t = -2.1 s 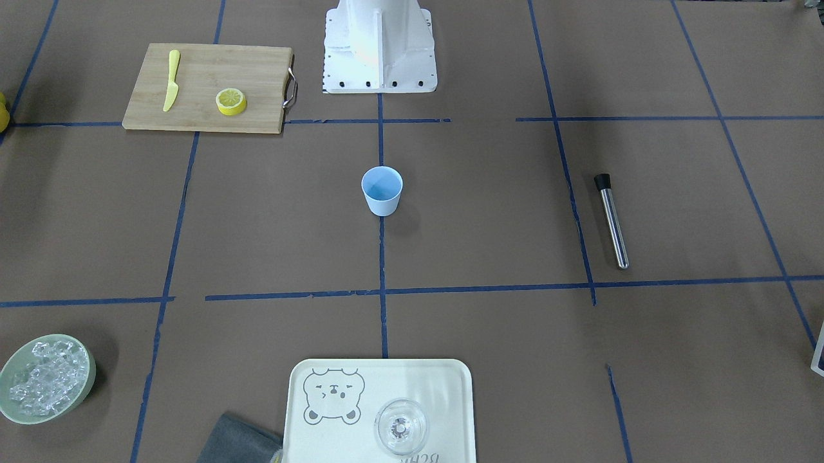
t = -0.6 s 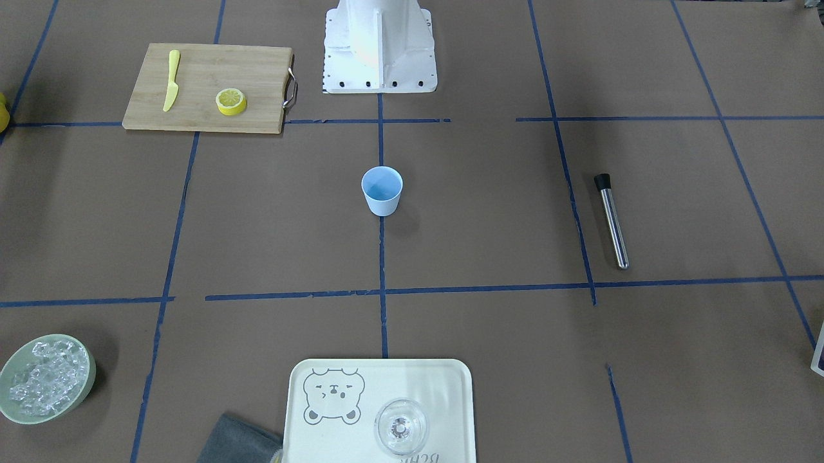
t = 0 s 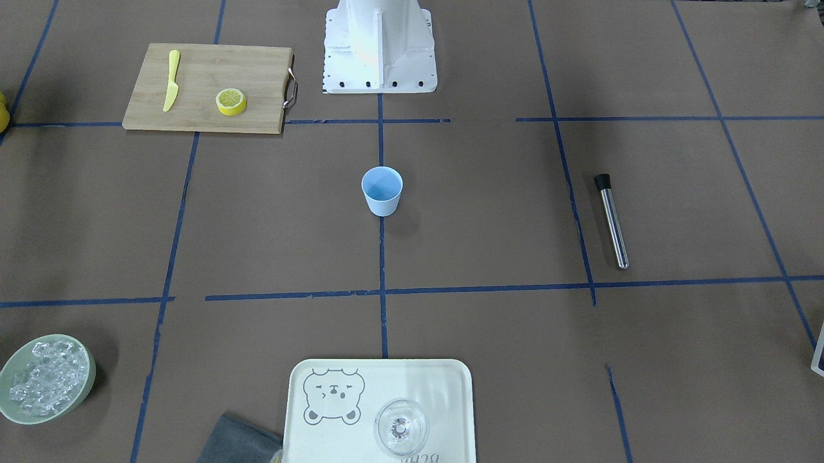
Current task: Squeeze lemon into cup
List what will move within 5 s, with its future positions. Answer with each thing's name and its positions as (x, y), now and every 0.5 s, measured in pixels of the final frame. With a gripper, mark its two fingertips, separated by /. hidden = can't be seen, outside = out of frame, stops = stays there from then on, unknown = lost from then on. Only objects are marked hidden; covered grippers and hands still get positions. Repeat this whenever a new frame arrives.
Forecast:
robot's right gripper: outside (117, 158)/(66, 174) (217, 127)/(173, 133) (244, 112)/(203, 115) (250, 105)/(210, 108) (251, 105)/(211, 108) (250, 105)/(214, 108) (248, 106)/(218, 108) stops

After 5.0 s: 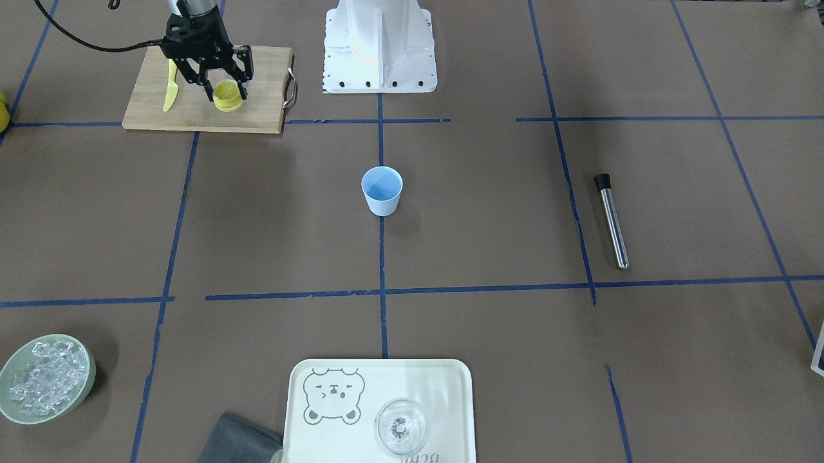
yellow lemon half: (227, 95) (271, 109) (314, 125) (357, 160) (382, 183) (382, 188) stops
robot's right gripper: (247, 102)/(218, 103) (282, 106)/(252, 105) (335, 135)/(302, 131) (394, 183)/(360, 178) (400, 189)/(368, 185) (400, 187)/(368, 183) (398, 186)/(360, 181) (404, 179)/(357, 175) (366, 189)/(315, 192) (253, 235)/(192, 243) (101, 240)/(33, 254)

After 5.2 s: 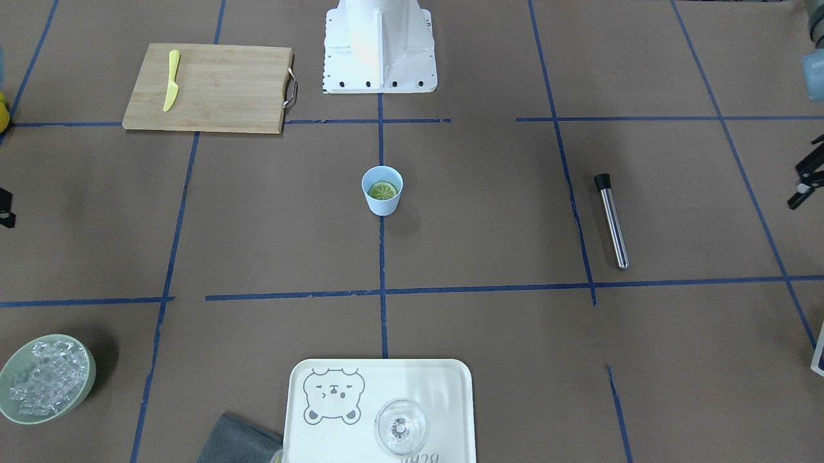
steel muddler with black tip: (612, 221) (612, 221) (612, 221) (612, 221) (612, 221) (612, 221) (616, 226) (622, 232) (628, 238) (589, 217) (549, 196)
robot's left gripper: outside/(794, 210) (742, 238)/(693, 216) (686, 243)/(642, 232) (651, 255)/(615, 251) (640, 256)/(610, 253) (633, 255)/(607, 252) (622, 254)/(608, 252) (616, 253)/(603, 250) (618, 270)/(603, 261) (593, 260)/(577, 249) (549, 218)/(534, 203)
robot's right gripper: (10, 222)/outside outside outside stops

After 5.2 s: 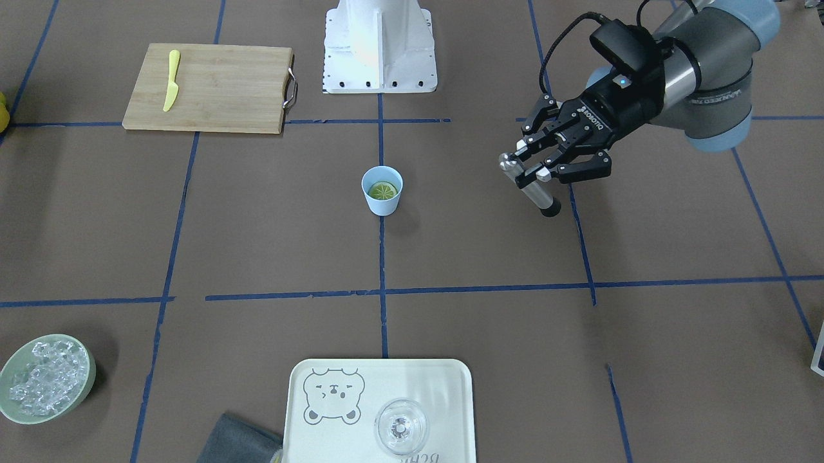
steel muddler with black tip: (529, 185) (445, 156) (385, 142) (370, 154) (373, 163) (376, 171) (385, 159) (394, 153) (407, 195) (475, 229) (535, 226)
robot's left gripper: (516, 187)/(504, 172) (438, 146)/(430, 132) (370, 132)/(362, 118) (360, 150)/(352, 137) (363, 164)/(355, 151) (363, 166)/(355, 153) (363, 147)/(354, 134) (391, 149)/(381, 134) (399, 206)/(387, 193) (465, 259)/(451, 249) (559, 262)/(542, 257)

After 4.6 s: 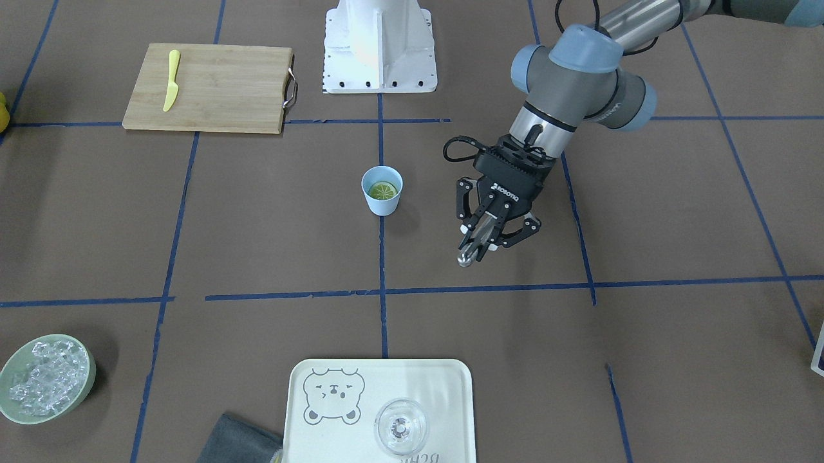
steel muddler with black tip: (483, 233) (542, 225) (601, 217) (627, 214) (622, 216) stops
robot's left gripper: (476, 261)/(461, 251) (568, 262)/(552, 257) (631, 250)/(616, 249) (646, 245)/(631, 246) (645, 247)/(630, 249) (632, 247)/(614, 249) (645, 243)/(598, 245) (759, 258)/(697, 250) outside outside outside

